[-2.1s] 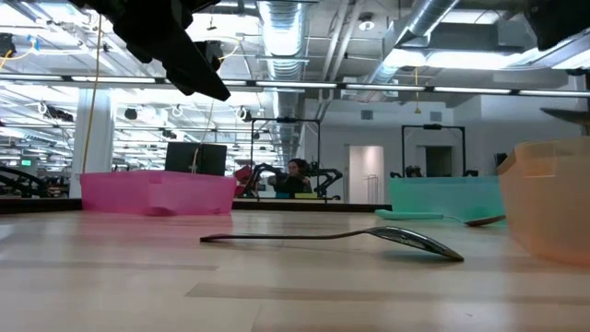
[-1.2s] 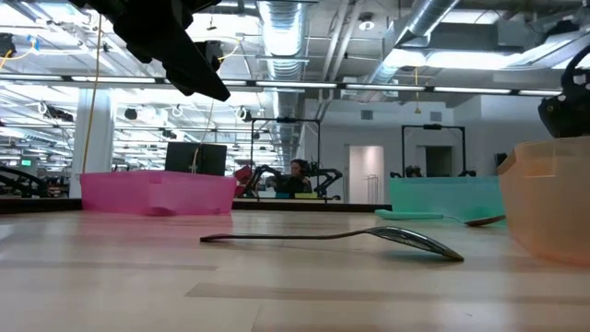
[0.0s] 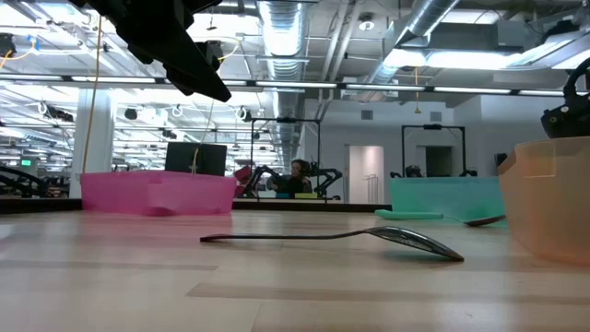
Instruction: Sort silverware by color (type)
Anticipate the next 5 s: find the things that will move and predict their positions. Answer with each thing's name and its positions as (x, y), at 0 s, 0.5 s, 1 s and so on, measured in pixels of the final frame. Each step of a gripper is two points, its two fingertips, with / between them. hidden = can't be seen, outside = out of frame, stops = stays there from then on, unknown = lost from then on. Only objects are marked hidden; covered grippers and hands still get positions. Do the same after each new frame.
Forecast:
robot's left gripper: (227, 97)/(214, 80) (228, 97)/(214, 80) (228, 98)/(214, 81) (228, 98)/(214, 81) (228, 98)/(215, 81) (184, 135)/(179, 118) (36, 169)/(46, 171) outside outside outside outside
robot's right gripper: outside outside outside outside outside (492, 99)/(491, 109) (411, 99)/(414, 109) (396, 102)/(399, 110) (396, 102)/(398, 110) (392, 99)/(394, 107) (391, 99)/(393, 107)

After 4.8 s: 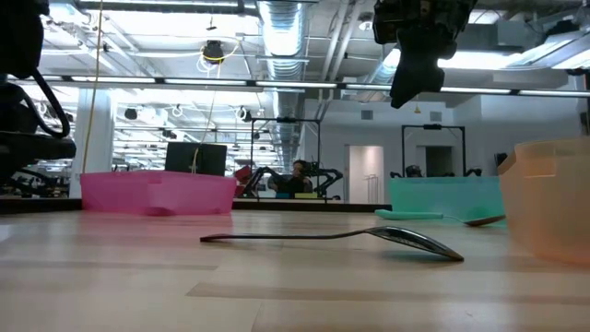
pink-handled spoon: hidden hidden (7, 213) (44, 203) (120, 162) (215, 90) (243, 11) hidden hidden (212, 14) (207, 21)
robot's left gripper: outside outside outside (33, 210)/(33, 210) (133, 167)/(133, 167) (217, 98)/(217, 98) (262, 13)/(262, 13) outside outside (211, 11)/(211, 11) (209, 21)/(209, 21)
robot's right gripper: (391, 99)/(393, 107) (387, 96)/(389, 105) (386, 96)/(388, 105) (383, 93)/(385, 103) (368, 83)/(371, 93) (319, 59)/(323, 72) (270, 20)/(276, 47) outside/(276, 29) outside/(323, 5) outside/(313, 14) (279, 18)/(267, 32)

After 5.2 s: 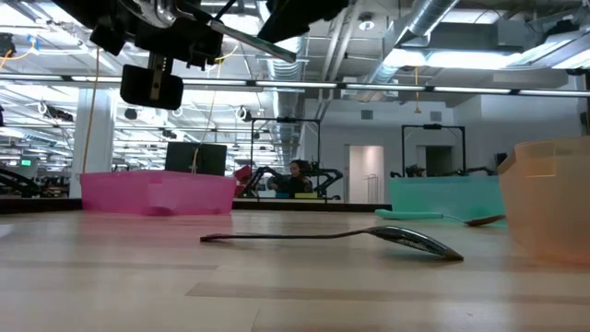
pink-handled spoon: (206, 24) (206, 25) (208, 28) (211, 32) (217, 41) (209, 52) (189, 67) (176, 109) (179, 138) (184, 147) (188, 168)
robot's left gripper: (209, 22)/(209, 22) (211, 24)/(211, 24) (213, 26)/(213, 26) (226, 40)/(226, 35) (234, 27)/outside (203, 15)/outside outside outside outside (156, 3)/outside (156, 11)/outside
robot's right gripper: (274, 32)/(260, 44) (274, 51)/(264, 59) (277, 59)/(272, 63) (288, 68)/(285, 70) (289, 69)/(286, 71) (262, 68)/(262, 71) (223, 87)/(225, 91) (186, 121)/(189, 124) (190, 146)/(193, 148) (193, 163)/(197, 165) (201, 177)/(205, 178)

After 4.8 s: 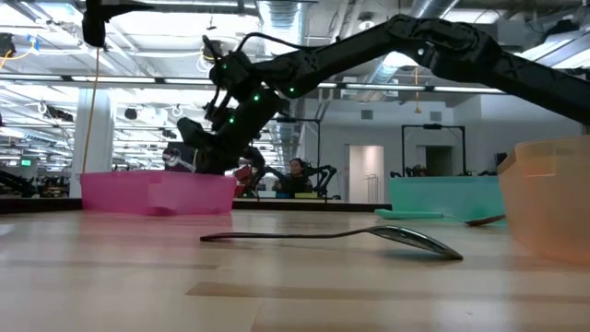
pink-handled spoon: (187, 166) (188, 172) (190, 177) (189, 184) (188, 195) hidden hidden hidden hidden hidden hidden
pink plastic bin: (158, 193) (158, 193) (168, 193) stops
robot's left gripper: (156, 6)/outside (156, 12)/outside (155, 15)/outside (155, 17)/outside (155, 17)/outside (155, 18)/outside (154, 19)/outside (154, 29)/(157, 10) (197, 62)/(202, 43) (229, 63)/(234, 42) (230, 62)/(235, 40)
robot's right gripper: (197, 175)/(201, 176) (205, 180)/(208, 181) (207, 191)/(211, 192) (208, 193)/(212, 193) (203, 196)/(211, 197) (202, 184)/(210, 185) (217, 129)/(229, 133) (298, 73)/(305, 76) (372, 39)/(376, 46) (435, 105)/(442, 108) (452, 171)/(461, 170)

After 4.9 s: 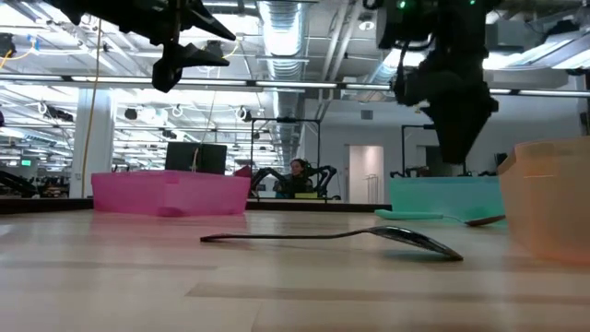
teal-handled spoon: (441, 218) (441, 218) (431, 208) (421, 199) (398, 183) (324, 136) (285, 110) (266, 88) (283, 72) (339, 84) (376, 101)
robot's left gripper: (229, 61)/(235, 40) (229, 62)/(235, 42) (229, 63)/(235, 42) (229, 63)/(235, 42) (229, 63)/(235, 42) (230, 62)/(235, 41) (235, 44)/(239, 21) (236, 45)/(240, 20) (236, 44)/(240, 18) (235, 45)/(239, 18) (234, 49)/(239, 23)
robot's right gripper: (450, 163)/(458, 162) (460, 207)/(470, 201) (486, 222)/(491, 213) (494, 220)/(494, 220) (438, 191)/(438, 191) (359, 148)/(359, 148) (301, 122)/(301, 122) (275, 103)/(275, 103) (303, 82)/(303, 82) (338, 90)/(338, 90) (378, 96)/(378, 96)

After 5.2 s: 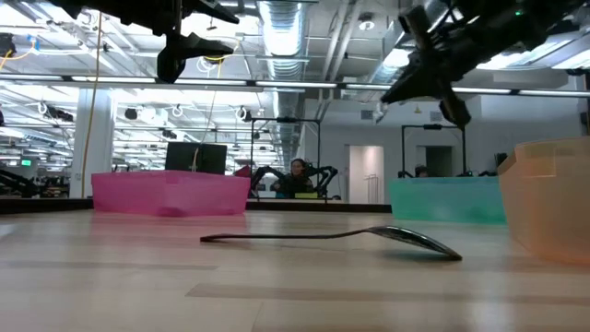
teal-handled spoon: (385, 106) (410, 126) (432, 149) (450, 172) (459, 193) (456, 204) (451, 209) hidden hidden hidden hidden
robot's left gripper: (233, 50)/(239, 24) (233, 52)/(238, 26) (232, 53)/(238, 28) (227, 64)/(235, 40) (228, 64)/(235, 40) (225, 69)/(233, 46) (224, 72)/(232, 49) stops
robot's right gripper: (381, 105)/(381, 105) (397, 123)/(397, 123) (424, 143)/(424, 143) (444, 175)/(444, 175) (455, 191)/(456, 191) (452, 204)/(453, 204) (454, 208)/(457, 208) (444, 206)/(454, 207) (381, 139)/(392, 144) (365, 86)/(366, 95) (376, 129)/(369, 138)

